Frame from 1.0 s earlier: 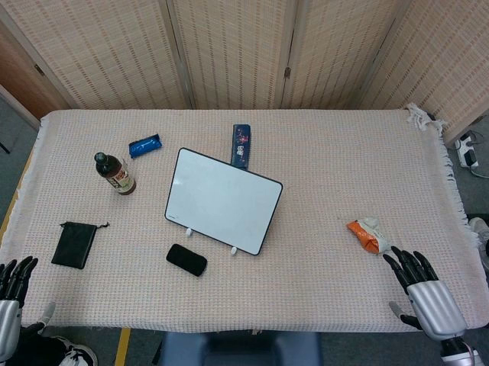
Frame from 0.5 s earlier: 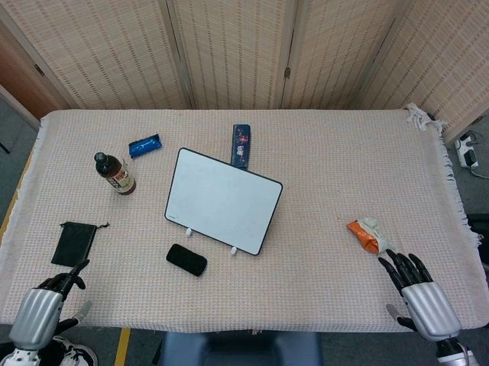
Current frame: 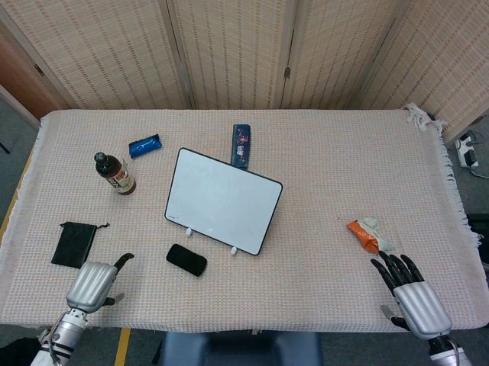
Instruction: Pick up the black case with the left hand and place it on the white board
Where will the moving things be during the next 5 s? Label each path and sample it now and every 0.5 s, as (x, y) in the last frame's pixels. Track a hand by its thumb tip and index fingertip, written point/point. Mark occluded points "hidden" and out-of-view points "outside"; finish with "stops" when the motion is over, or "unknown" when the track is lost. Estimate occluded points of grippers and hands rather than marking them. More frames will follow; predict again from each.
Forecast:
black case: (186, 260) (186, 260) (186, 260) (186, 260) (186, 261) (187, 254) (192, 233) (217, 212) (230, 203) stops
left robot hand: (123, 294)/(133, 255) (151, 282)/(165, 244) (167, 277)/(183, 243) (170, 273)/(187, 243) (174, 270)/(189, 244) (178, 262)/(190, 236) (184, 243)/(188, 215) (208, 222)/(215, 197) (221, 213)/(230, 188) (224, 213)/(233, 187) (220, 217)/(233, 184)
right robot hand: (383, 307)/(371, 260) (387, 299)/(379, 252) (390, 293)/(384, 247) (393, 291)/(388, 244) (394, 289)/(390, 243) (396, 289)/(391, 242) (395, 290)/(391, 243) (401, 288)/(398, 240) (407, 286)/(406, 238) stops

